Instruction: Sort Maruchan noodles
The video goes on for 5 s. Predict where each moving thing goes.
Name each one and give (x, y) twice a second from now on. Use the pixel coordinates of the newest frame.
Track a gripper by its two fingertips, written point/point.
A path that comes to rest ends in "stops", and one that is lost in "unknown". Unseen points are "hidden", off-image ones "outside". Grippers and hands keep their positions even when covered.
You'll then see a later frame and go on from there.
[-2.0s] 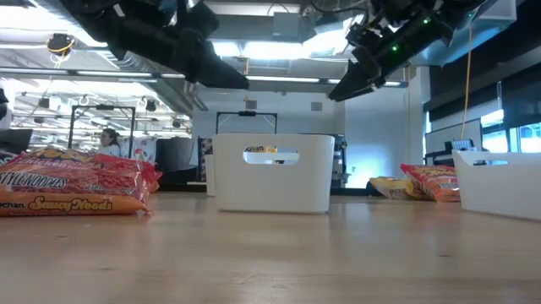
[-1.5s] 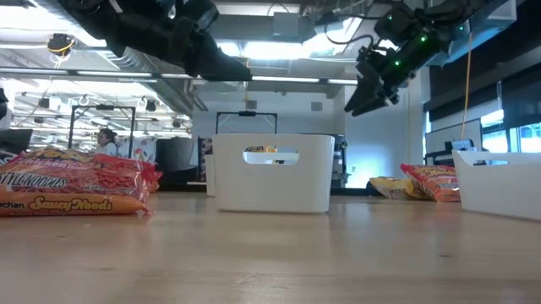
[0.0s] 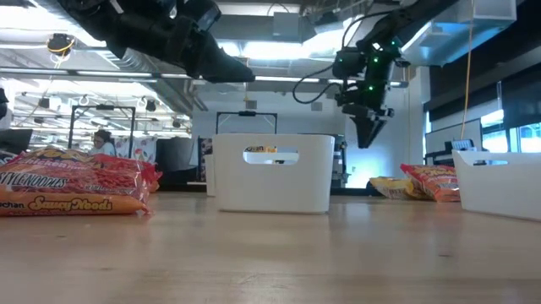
yellow noodle packet: (401, 188) (396, 189) (392, 189) (380, 188) (362, 188) (362, 188) (361, 188) (359, 185) (355, 182) (351, 164) (343, 137)
robot's right gripper: (361, 148)/(366, 147) (379, 167)/(389, 164) (375, 183)/(386, 183) (346, 179)/(355, 181) (342, 163)/(347, 166) (350, 157)/(359, 159) (356, 180)/(368, 186) (352, 180)/(361, 188) (350, 182)/(350, 183) (349, 163)/(349, 163) (346, 134)/(346, 134)

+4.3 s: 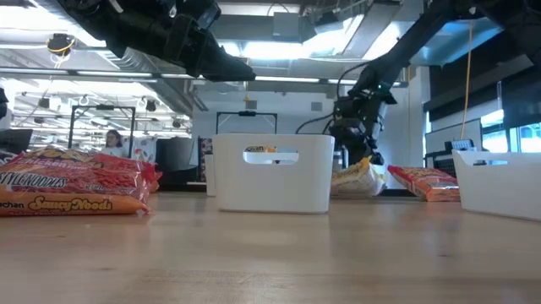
yellow noodle packet: (353, 180) (347, 140) (336, 133) (319, 117) (302, 102) (286, 88) (278, 74) (276, 79) (270, 81) (244, 80) (234, 100)
robot's left gripper: (255, 77)/(252, 72) (255, 77)/(252, 72) (256, 75)/(253, 71) (257, 73)/(255, 69) (254, 66)/(262, 54) (260, 75)/(272, 58) (261, 78)/(275, 62) (273, 74)/(282, 63) (267, 76)/(273, 70) (244, 79)/(245, 77) (238, 104)/(235, 103)
robot's right gripper: (349, 176)/(349, 176) (346, 138)/(346, 138) (333, 129)/(333, 129) (314, 114)/(314, 114) (306, 101)/(306, 101) (293, 76)/(293, 76) (286, 62)/(286, 62) (282, 65)/(282, 65) (289, 64)/(292, 68) (313, 89)/(317, 94) (319, 97)/(322, 101)

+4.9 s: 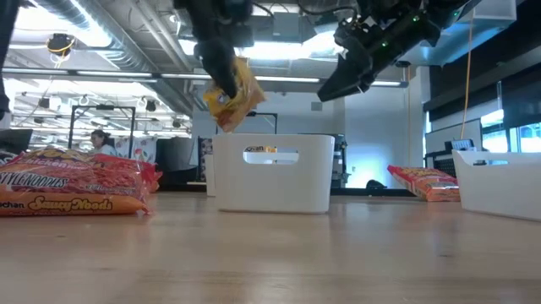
yellow noodle packet: (234, 95) (234, 116) (232, 135) (230, 144) (235, 145) (241, 146) (245, 148) (246, 152) (247, 156) stops
robot's left gripper: (236, 99)/(234, 98) (241, 125)/(238, 124) (234, 144)/(230, 143) (231, 154)/(227, 153) (243, 164)/(239, 165) (250, 152)/(246, 154) (243, 149)/(239, 151) (243, 149)/(241, 151) (247, 151)/(241, 155) (234, 117)/(231, 116) (203, 113)/(203, 112)

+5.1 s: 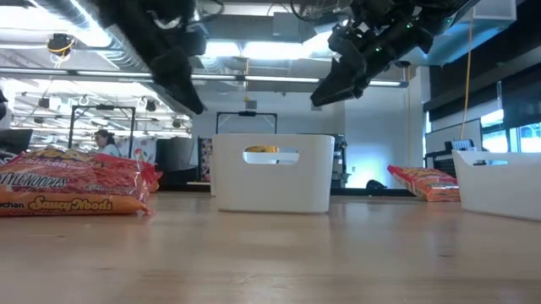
red and orange noodle packet: (429, 183) (429, 183) (429, 183) (429, 183) (429, 183) (405, 185) (388, 186) (389, 183) stops
robot's left gripper: (201, 113)/(202, 111) (202, 120)/(199, 112) (199, 141)/(195, 140) (205, 153)/(200, 153) (206, 152)/(201, 152) (206, 152)/(201, 152) (206, 152)/(201, 152) (213, 145)/(209, 145) stops
robot's right gripper: (310, 99)/(313, 104) (304, 91)/(305, 98) (346, 113)/(350, 116) (384, 139)/(392, 139) (426, 165)/(434, 161) (379, 177)/(388, 179) (374, 165)/(383, 163) (401, 184)/(410, 181) (420, 185)/(428, 189) (398, 142)/(401, 151) (356, 133)/(359, 140)

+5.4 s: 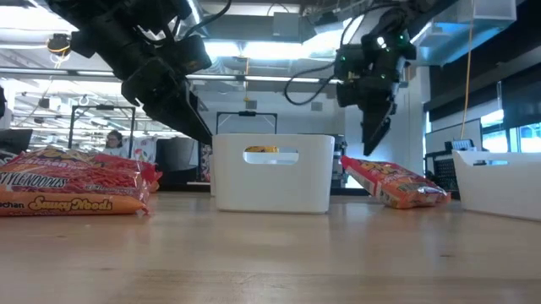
red and orange noodle packet: (394, 183) (405, 185) (416, 187) (408, 184) (400, 182) (396, 175) (388, 183) (388, 183) (388, 183) (390, 183) (410, 185)
robot's right gripper: (363, 142)/(365, 154) (372, 164)/(366, 179) (398, 172)/(392, 190) (394, 177)/(391, 185) (376, 168)/(376, 169) (378, 147)/(378, 147) (375, 148)/(375, 150) (364, 149)/(369, 153) (358, 148)/(357, 161) (369, 173)/(366, 191) (394, 179)/(389, 200)

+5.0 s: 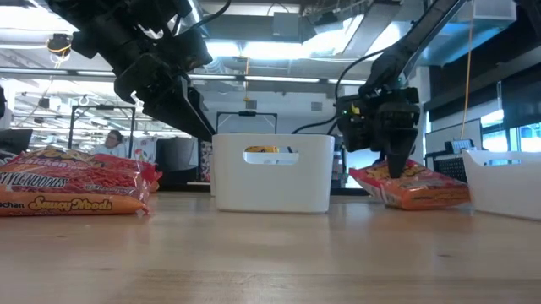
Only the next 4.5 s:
red and orange noodle packet: (410, 185) (406, 168) (402, 152) (435, 118) (476, 92) (499, 120) (503, 146) (496, 155) (489, 158) (489, 161)
white plastic bin: (510, 184) (510, 184) (510, 184) (510, 184) (510, 184) (509, 184) (505, 184) (500, 182) (495, 181) (492, 181)
robot's right gripper: (394, 179)/(389, 200) (387, 183)/(386, 187) (378, 151)/(377, 153) (404, 93)/(402, 95) (450, 78)/(448, 81) (492, 111)/(490, 112) (490, 141)/(487, 140) (478, 151)/(476, 150) (470, 157)/(468, 156) (469, 158)/(465, 153)

